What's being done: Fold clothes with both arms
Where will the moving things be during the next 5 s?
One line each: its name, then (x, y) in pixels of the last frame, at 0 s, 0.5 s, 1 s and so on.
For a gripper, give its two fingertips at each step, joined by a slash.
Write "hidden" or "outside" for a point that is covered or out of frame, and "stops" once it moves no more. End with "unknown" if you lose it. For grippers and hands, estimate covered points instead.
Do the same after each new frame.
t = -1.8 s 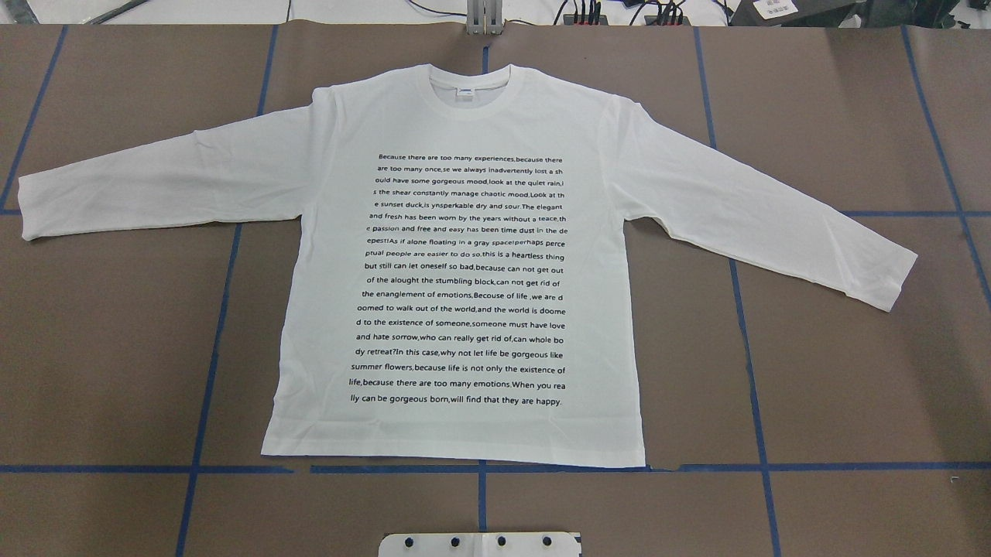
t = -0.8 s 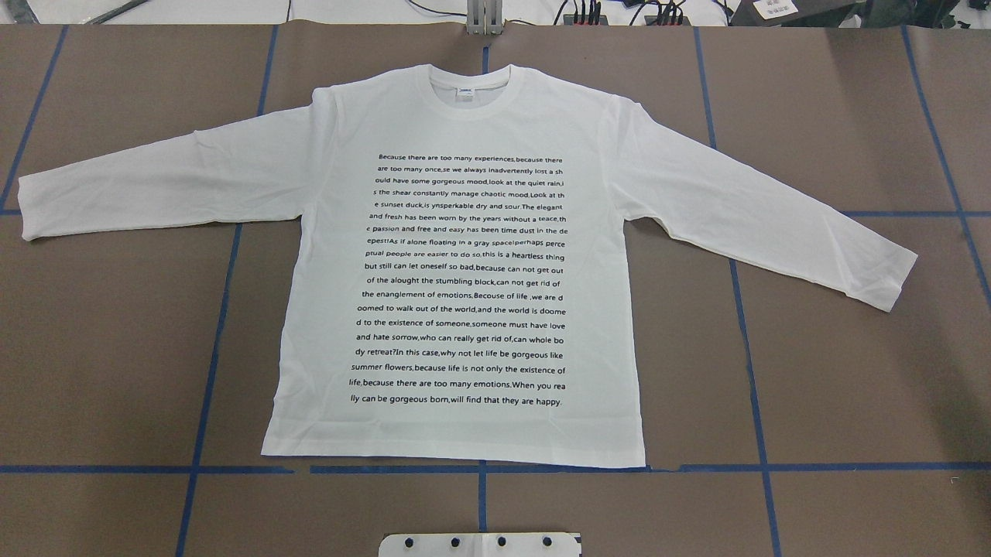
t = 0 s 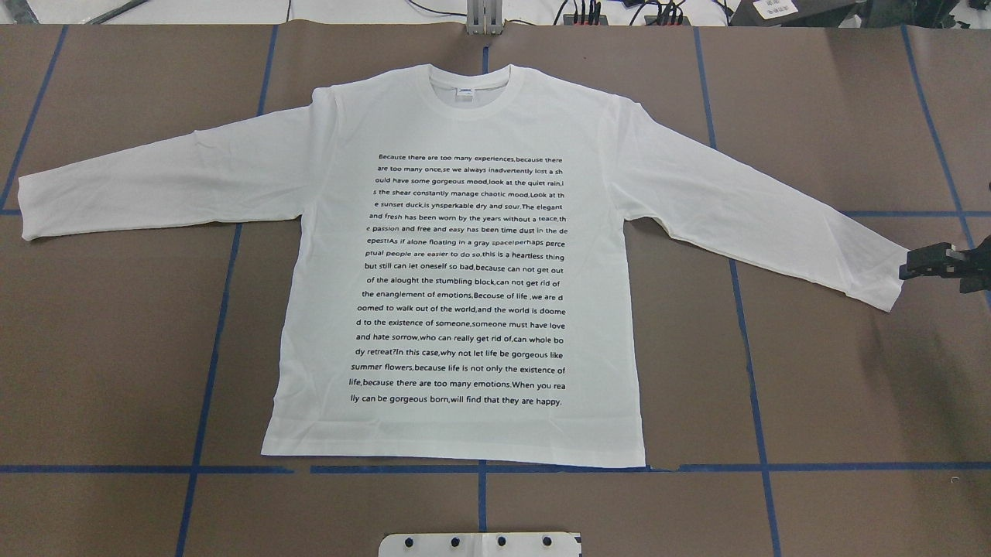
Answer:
white long-sleeve printed shirt: (463, 255) (463, 255) (463, 255) (463, 255) (463, 255) (462, 254) (459, 254) (454, 254) (447, 254) (438, 257) (432, 260)
robot's right gripper: (905, 273)/(962, 285) (880, 288)/(935, 300) (867, 281)/(915, 291) (869, 285)/(904, 292) (876, 290)/(888, 293) (867, 277)/(869, 277) (785, 197)/(786, 198) (681, 112)/(682, 112) (553, 96)/(554, 96) (451, 98)/(452, 98) (394, 124)/(396, 124)

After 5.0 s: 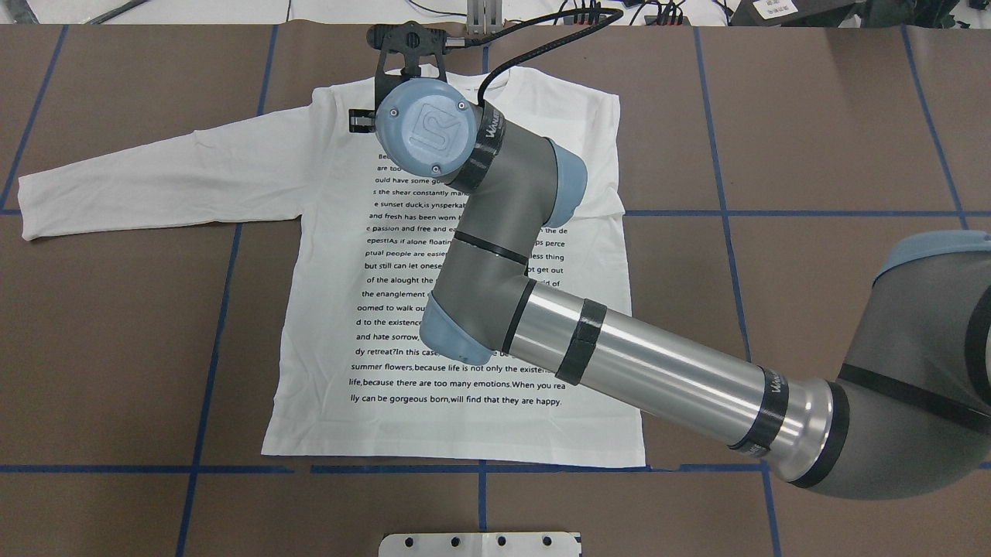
robot's left gripper: outside outside outside outside outside outside outside outside/(8, 182) outside/(34, 219) (11, 222)/(52, 236) (19, 228)/(55, 240)
robot's right gripper: (394, 125)/(395, 125) (366, 168)/(368, 168) (349, 213)/(352, 213) (333, 223)/(370, 224) (389, 162)/(450, 169) (533, 114)/(591, 122) (698, 101)/(755, 103) (852, 113)/(909, 107) (891, 124)/(948, 116) stops

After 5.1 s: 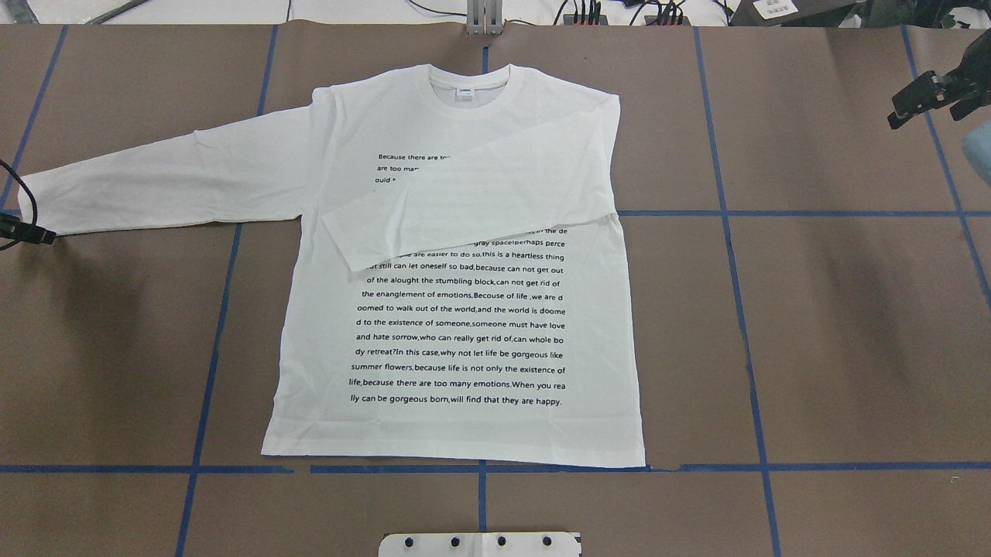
white long-sleeve printed shirt: (432, 260) (432, 260) (435, 260) (438, 260) (442, 261) (447, 262) (455, 266) (461, 270) stops
robot's left gripper: (23, 230)/(54, 240) (41, 234)/(43, 235) (66, 206)/(68, 206) (129, 142)/(131, 142) (201, 98)/(203, 98) (305, 106)/(306, 106) (396, 135)/(398, 134) (468, 181)/(470, 180) (507, 211)/(509, 211) (532, 250)/(536, 249) (514, 260)/(553, 255)

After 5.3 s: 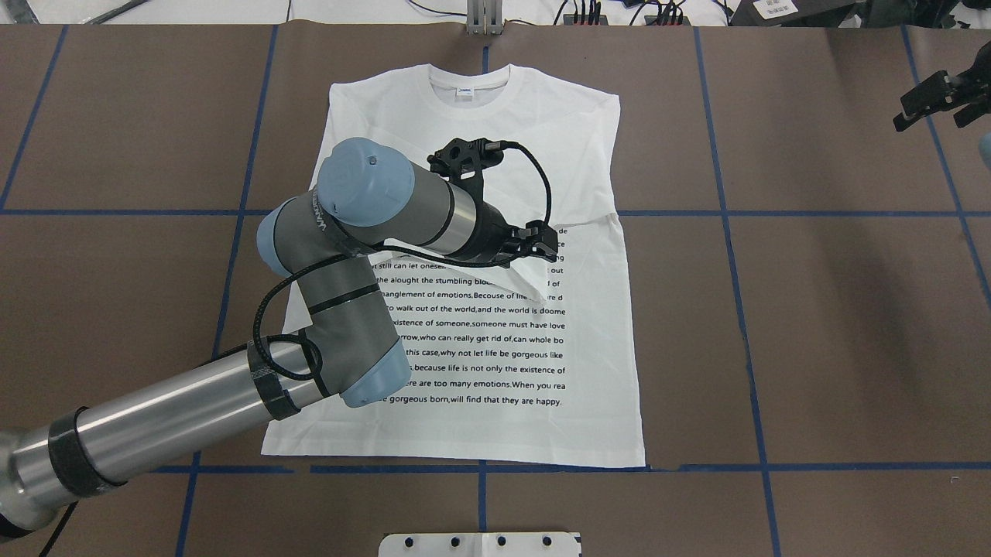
robot's left gripper: (488, 255)/(542, 253) (414, 198)/(467, 205) (316, 139)/(365, 154) (280, 125)/(326, 143) (276, 126)/(322, 145) (275, 127)/(322, 145) (276, 127)/(322, 145) (276, 127)/(322, 145) (277, 126)/(323, 145) (276, 128)/(322, 146) (257, 180)/(305, 197)
robot's right gripper: (873, 112)/(929, 111) (770, 118)/(828, 124) (649, 158)/(710, 166) (550, 193)/(607, 202) (512, 219)/(566, 226) (494, 235)/(546, 239) (495, 248)/(547, 251) (519, 254)/(571, 250) (596, 256)/(651, 244) (651, 261)/(712, 247) (667, 278)/(737, 274)

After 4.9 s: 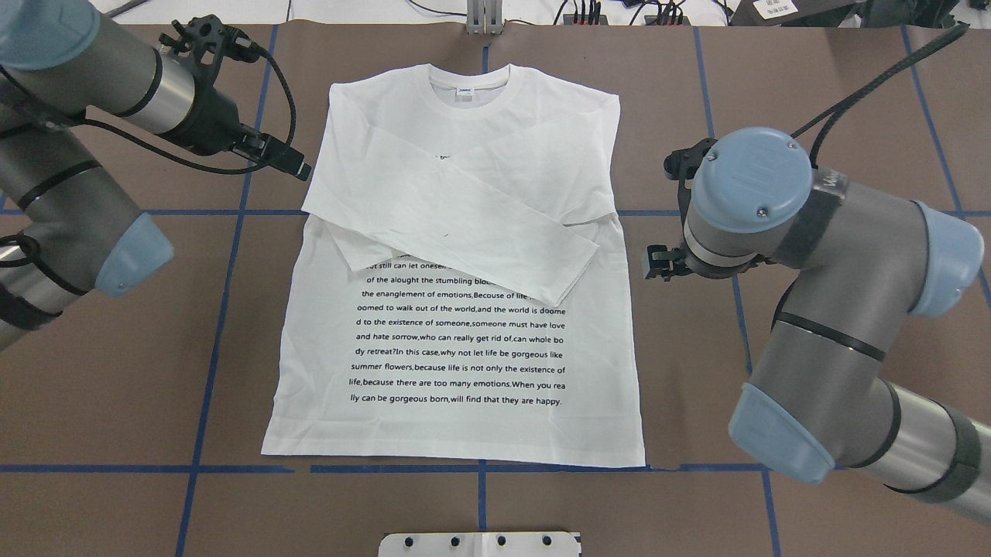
robot's left gripper: (261, 159)/(308, 177) (256, 251)/(306, 267) (258, 363)/(314, 373) (263, 421)/(319, 425) (262, 427)/(310, 428) (260, 430)/(306, 431) (264, 437)/(306, 438) (268, 443)/(306, 444) (277, 445)/(299, 445) (289, 445)/(291, 445) (299, 444)/(301, 445)
robot's right gripper: (667, 274)/(736, 266) (667, 306)/(732, 312) (653, 359)/(714, 372) (654, 371)/(716, 383) (654, 374)/(717, 386) (654, 375)/(717, 386) (654, 376)/(717, 387) (654, 376)/(716, 388) (654, 376)/(716, 388) (660, 380)/(722, 392) (649, 397)/(711, 414)

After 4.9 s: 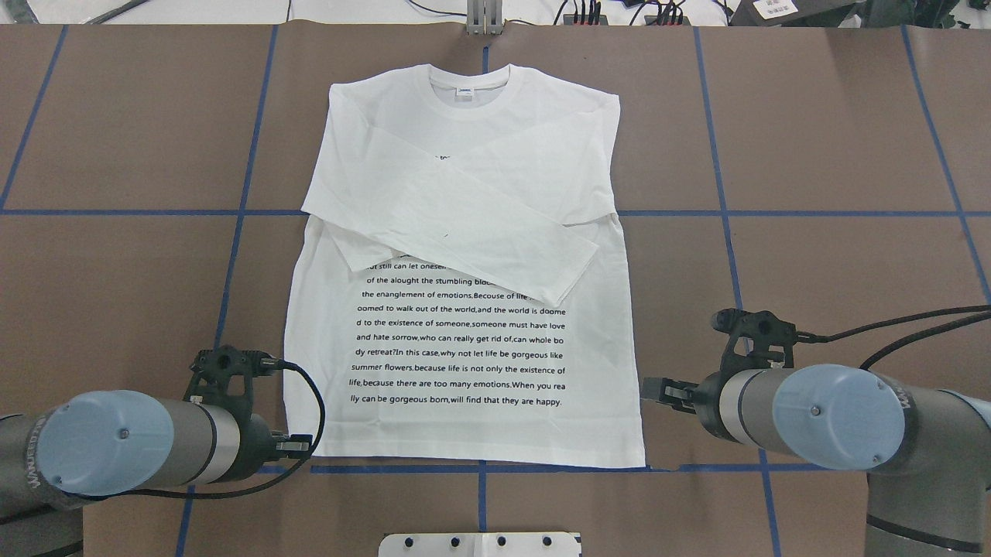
white long-sleeve printed shirt: (465, 274) (466, 275) (466, 276) (466, 277) (466, 278) (466, 278) (466, 278) (467, 283) (470, 298) (469, 308) (467, 319)
robot's left gripper: (296, 445)/(298, 445) (306, 444)/(308, 444) (308, 444)/(310, 444) (308, 444)/(310, 444) (307, 444)/(309, 444) (307, 444)/(309, 444) (307, 443)/(309, 443) (307, 443)/(309, 443) (302, 455)/(303, 455) (272, 519)/(274, 519) (304, 439)/(306, 439)
robot's right gripper: (654, 392)/(716, 407) (634, 421)/(690, 439) (630, 445)/(677, 459) (624, 450)/(665, 461) (626, 452)/(661, 461) (629, 453)/(660, 461) (630, 454)/(653, 460) (640, 455)/(642, 456) (664, 463)/(667, 464) (705, 500)/(708, 501) (677, 432)/(681, 433)

